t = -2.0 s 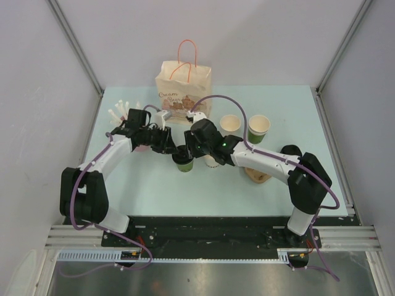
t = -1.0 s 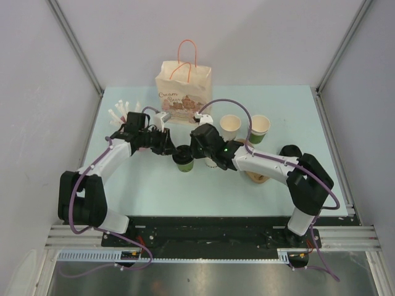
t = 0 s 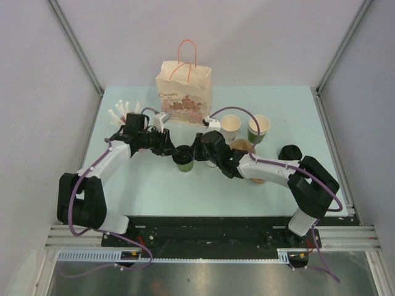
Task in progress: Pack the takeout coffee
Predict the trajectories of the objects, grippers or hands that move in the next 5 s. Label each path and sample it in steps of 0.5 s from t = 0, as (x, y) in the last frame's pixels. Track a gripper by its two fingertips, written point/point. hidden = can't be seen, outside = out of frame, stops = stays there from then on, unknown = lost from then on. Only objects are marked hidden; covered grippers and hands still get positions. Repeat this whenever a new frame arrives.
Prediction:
robot's right gripper: (189, 152)/(192, 152) (187, 152)/(191, 152) (187, 153)/(192, 152) (195, 155)/(198, 155) (194, 157)/(197, 156) (192, 157)/(194, 156) (192, 155)/(192, 155) (191, 157)/(191, 157) (191, 157)/(191, 157) (190, 159)/(191, 159) (193, 163)/(199, 161)

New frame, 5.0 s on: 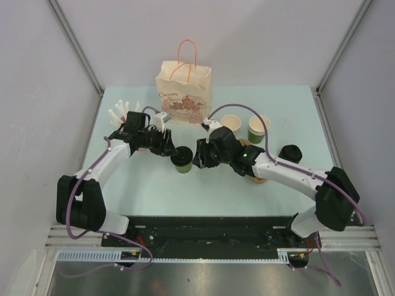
black cup lid: (291, 154) (291, 154) (291, 154) (291, 154) (291, 154) (289, 153) (290, 148) (269, 140) (223, 140) (217, 144) (214, 148)
robot's left gripper: (172, 150)/(178, 153) (168, 144)/(177, 148) (168, 144)/(177, 148) (167, 143)/(176, 148) (166, 143)/(176, 147) (166, 143)/(175, 147) (166, 143)/(175, 147) (165, 137)/(174, 141) (176, 127)/(184, 130) (183, 134)/(190, 136) (185, 136)/(193, 138)
robot's right gripper: (193, 162)/(200, 160) (257, 130)/(269, 132) (292, 144)/(305, 146) (294, 142)/(298, 142) (293, 147)/(298, 145) (294, 148)/(295, 147) (298, 142)/(298, 142) (292, 129)/(292, 129) (228, 135)/(228, 135) (221, 137)/(221, 137) (220, 143)/(220, 143)

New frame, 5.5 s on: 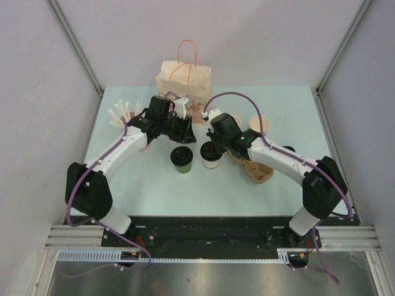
robot's left gripper: (190, 138)/(196, 140) (199, 149)/(200, 149) (202, 150)/(202, 150) (203, 149)/(203, 149) (204, 148)/(204, 148) (204, 148)/(204, 148) (200, 134)/(205, 137) (166, 122)/(175, 125) (159, 131)/(168, 134) (158, 132)/(168, 136) (156, 133)/(168, 137)
robot's right gripper: (218, 144)/(218, 144) (216, 145)/(216, 145) (217, 146)/(217, 146) (220, 148)/(220, 148) (220, 148)/(220, 148) (220, 148)/(220, 148) (217, 150)/(217, 150) (215, 139)/(215, 139) (212, 140)/(212, 140) (208, 146)/(213, 143) (210, 136)/(222, 131)

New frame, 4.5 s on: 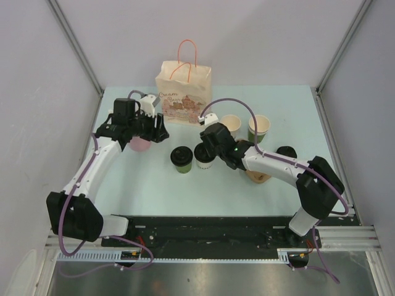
paper bag with orange handles: (185, 94) (185, 94) (185, 94) (185, 94) (185, 94) (182, 87) (179, 78) (170, 96) (149, 184) (150, 180) (144, 179)
robot's left gripper: (158, 132)/(168, 135) (157, 133)/(168, 138) (147, 128)/(163, 135) (143, 129)/(160, 137) (142, 130)/(160, 137) (142, 130)/(160, 138) (135, 128)/(154, 135) (105, 126)/(127, 129) (86, 128)/(109, 127) (82, 125)/(108, 126) (81, 127)/(106, 128)
robot's right gripper: (208, 146)/(213, 143) (209, 138)/(220, 133) (232, 127)/(255, 122) (205, 113)/(220, 96) (184, 88)/(195, 70) (195, 92)/(195, 92) (200, 67)/(200, 67) (191, 121)/(191, 121) (180, 185)/(180, 185) (168, 186)/(168, 186) (160, 179)/(160, 179)

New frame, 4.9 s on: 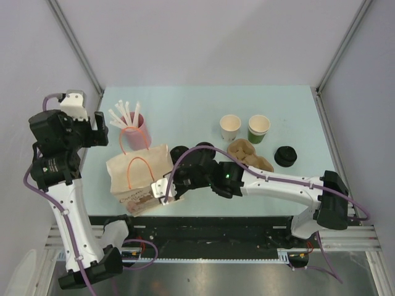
robot's left gripper: (80, 127)/(106, 128) (83, 129)/(108, 130) (85, 129)/(109, 130) (89, 128)/(112, 129) (90, 127)/(113, 129) stops
robot's right gripper: (161, 181)/(161, 181) (162, 193)/(157, 175) (197, 140)/(214, 121) (252, 150)/(269, 152) (237, 161)/(243, 158) (241, 167)/(248, 164) (245, 167)/(248, 165) (248, 165)/(248, 165) (249, 164)/(249, 164) (247, 166)/(250, 165) (246, 166)/(249, 165)

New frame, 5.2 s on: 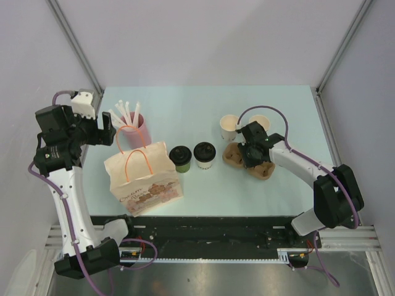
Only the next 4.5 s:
robot's left gripper: (92, 126)/(114, 130) (92, 126)/(114, 130) (92, 126)/(115, 130) (92, 126)/(115, 130) (93, 126)/(116, 130) (93, 126)/(116, 129) (93, 126)/(116, 130) (93, 126)/(116, 130) (94, 125)/(116, 129) (129, 115)/(147, 126)
robot's right gripper: (246, 166)/(249, 165) (248, 167)/(248, 166) (249, 164)/(249, 163) (253, 160)/(254, 160) (253, 162)/(253, 162) (248, 167)/(250, 167) (244, 170)/(248, 168) (245, 175)/(247, 173) (248, 171)/(248, 171) (252, 169)/(252, 169)

